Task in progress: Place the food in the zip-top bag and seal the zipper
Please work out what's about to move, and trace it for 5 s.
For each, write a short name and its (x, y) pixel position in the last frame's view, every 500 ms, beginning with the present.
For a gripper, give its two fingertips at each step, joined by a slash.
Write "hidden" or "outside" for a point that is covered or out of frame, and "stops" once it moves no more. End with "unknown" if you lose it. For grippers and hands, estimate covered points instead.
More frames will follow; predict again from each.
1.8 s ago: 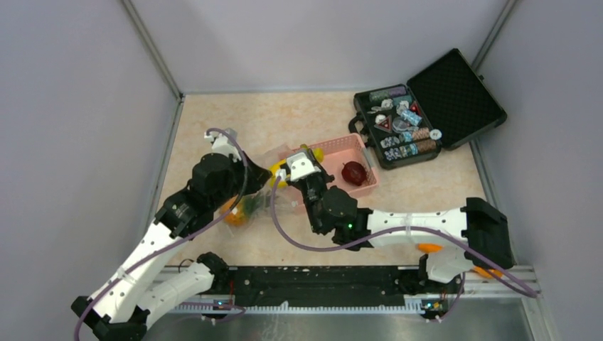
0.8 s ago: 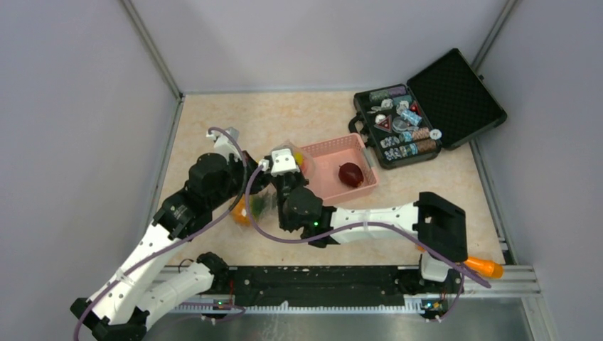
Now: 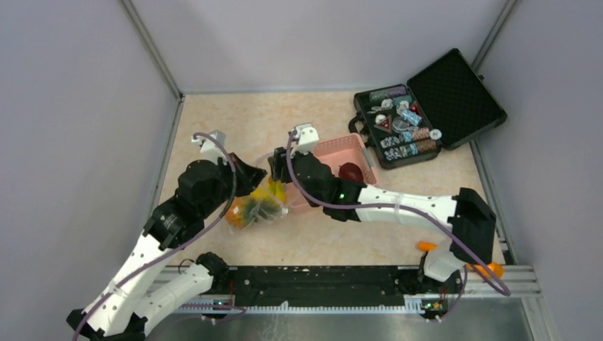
clear zip-top bag: (260, 196) (260, 193) (260, 192) (247, 182) (237, 182) (243, 191) (252, 193) stops
yellow toy banana bunch: (269, 188) (269, 188) (269, 188) (255, 176) (241, 175) (248, 184) (256, 187) stops
toy pineapple: (249, 210) (249, 211) (249, 211) (249, 201) (238, 205) (234, 216) stops
bright red apple: hidden (295, 167) (295, 165) (299, 171) (304, 183) (308, 194) (309, 195) (309, 195) (309, 195) (316, 185) (323, 180)
robot's left gripper: (265, 171)/(265, 171) (249, 168)/(249, 168) (252, 167)/(252, 167) (231, 163)/(231, 163) (196, 166)/(196, 166) (229, 174)/(229, 174) stops
robot's right gripper: (270, 157)/(285, 153) (290, 156)/(306, 150) (291, 184)/(307, 176) (272, 166)/(272, 166) (254, 167)/(255, 166) (265, 181)/(281, 169) (306, 152)/(328, 146) (306, 179)/(326, 175) (304, 194)/(324, 190) (309, 185)/(327, 182) (316, 176)/(338, 175)

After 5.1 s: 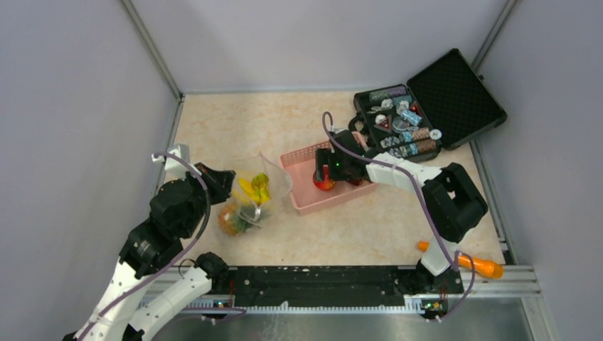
bright red apple: (324, 179) (320, 181) (318, 175) (319, 168) (304, 171) (282, 179) (278, 176) (281, 170) (278, 176) (269, 181) (259, 184)
robot's right gripper: (316, 179)/(337, 177) (311, 180)/(329, 176) (310, 176)/(327, 173) (312, 168)/(328, 165) (304, 171)/(316, 162) (273, 188)/(287, 172) (262, 185)/(279, 170) (269, 176)/(285, 160) (263, 187)/(280, 173) (263, 185)/(281, 172) (248, 193)/(265, 180)

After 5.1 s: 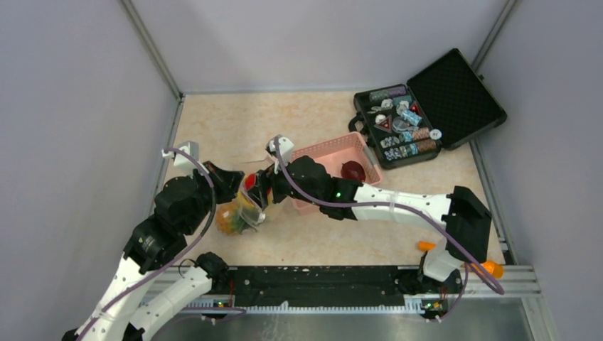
clear zip-top bag: (250, 196) (249, 196) (251, 198) (247, 202) (248, 202) (248, 200) (245, 182) (233, 187) (243, 191) (244, 196) (245, 197)
yellow toy banana bunch: (254, 194) (256, 195) (249, 191) (252, 192) (253, 192) (256, 190) (261, 175) (239, 180) (251, 184) (251, 189) (255, 188)
toy pineapple: (236, 218) (236, 218) (236, 218) (231, 219) (232, 219) (236, 217) (263, 206) (244, 212) (259, 214) (260, 219) (256, 218)
bright red apple: (257, 185) (254, 184) (265, 207) (259, 213) (259, 214) (262, 212) (257, 195) (242, 201) (242, 201) (232, 201) (230, 200)
dark red fruit: (352, 171) (352, 171) (352, 171) (352, 171) hidden (352, 171) hidden hidden hidden (367, 164) hidden
robot's left gripper: (242, 172)/(242, 172) (241, 172)/(241, 172) (240, 173)/(240, 173) (240, 175)/(240, 175) (240, 174)/(240, 174) (240, 173)/(240, 173) (206, 172)/(206, 172) (209, 184)/(209, 184) (204, 184)/(204, 184) (204, 189)/(204, 189) (194, 184)/(194, 184)
robot's right gripper: (246, 193)/(262, 180) (241, 192)/(260, 179) (245, 189)/(263, 178) (268, 209)/(283, 193) (285, 175)/(304, 163) (283, 199)/(286, 198) (254, 162)/(254, 162) (245, 183)/(245, 183) (238, 160)/(238, 159) (249, 183)/(250, 183) (258, 169)/(259, 169)

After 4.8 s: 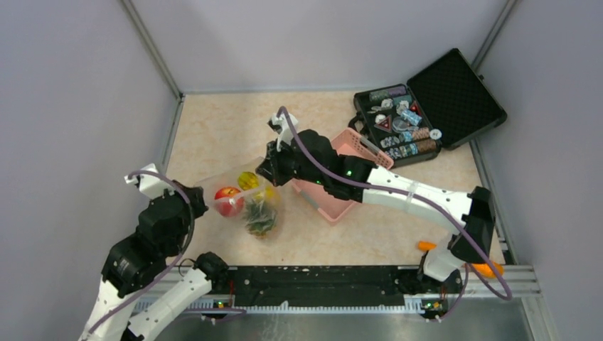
toy pineapple: (260, 217) (251, 220) (243, 224) (236, 227) stops
dark red fruit: hidden hidden hidden (359, 165) (359, 167) (359, 167) (359, 167) (358, 167) (355, 168) (353, 170) (349, 173)
robot's left gripper: (199, 188)/(199, 188) (200, 181)/(200, 181) (227, 176)/(227, 176) (230, 176)/(230, 176) (233, 177)/(233, 177) (235, 176)/(235, 176) stops
robot's right gripper: (257, 169)/(257, 169) (261, 173)/(261, 173) (273, 180)/(274, 180) (278, 173)/(297, 164) (338, 154)/(362, 153) (346, 173)/(372, 169) (346, 170)/(371, 166) (348, 168)/(368, 165) (343, 167)/(365, 164) (342, 166)/(362, 162) (339, 172)/(358, 169)

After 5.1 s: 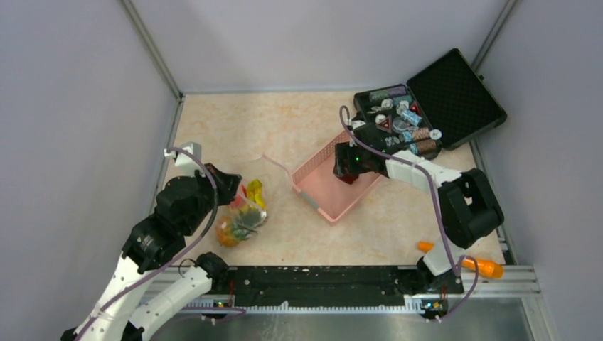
dark red fruit: (347, 173) (336, 175) (329, 185) (323, 182) (309, 178) (281, 183) (276, 187) (273, 193) (271, 199) stops
robot's left gripper: (239, 176)/(239, 176) (241, 176)/(241, 176) (242, 177)/(242, 177) (243, 177)/(243, 177) (244, 177)/(244, 177) (248, 178)/(248, 178) (253, 179)/(253, 179) (252, 179)/(252, 179) (249, 178)/(249, 178) (242, 177)/(242, 177) (242, 177)/(242, 177)
robot's right gripper: (336, 171)/(354, 168) (327, 174)/(343, 172) (320, 184)/(333, 183) (317, 182)/(326, 180) (304, 183)/(310, 173) (275, 191)/(286, 176) (266, 194)/(280, 177) (260, 203)/(273, 185) (257, 197)/(272, 179) (287, 174)/(306, 161) (285, 193)/(293, 189)

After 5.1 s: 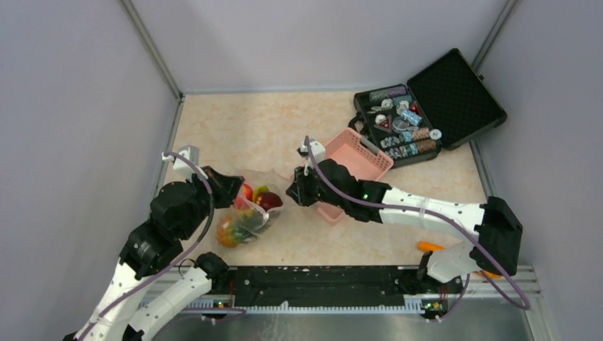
clear zip-top bag: (253, 205) (263, 197) (272, 190) (272, 193) (272, 196) (268, 200) (260, 203) (254, 206) (247, 209) stops
yellow toy banana bunch: (260, 199) (274, 195) (285, 191) (285, 193) (285, 196) (278, 196) (266, 195) (259, 198) (254, 203) stops
toy pineapple: (238, 228) (259, 222) (277, 217) (276, 218) (275, 219) (267, 223) (256, 229) (246, 229) (236, 223) stops
bright red apple: (241, 195) (257, 188) (271, 182) (271, 182) (271, 183) (263, 188) (250, 194) (245, 196) stops
dark red fruit: (269, 202) (270, 196) (271, 190) (272, 191) (274, 192) (273, 194) (270, 197) (266, 203) (260, 212) stops
robot's left gripper: (242, 177)/(242, 177) (245, 176)/(246, 176) (236, 176)/(255, 175) (246, 181)/(261, 180) (249, 180)/(249, 180) (241, 180)/(241, 180) (238, 180)/(238, 180) (232, 181)/(232, 181) stops
robot's right gripper: (287, 191)/(289, 190) (277, 177)/(277, 177) (280, 172)/(280, 172) (280, 173)/(280, 173) (284, 183)/(289, 180) (313, 169)/(331, 162) (326, 175)/(342, 173) (308, 207)/(323, 204) (290, 188)/(301, 185) (290, 190)/(302, 188) (294, 201)/(305, 199)

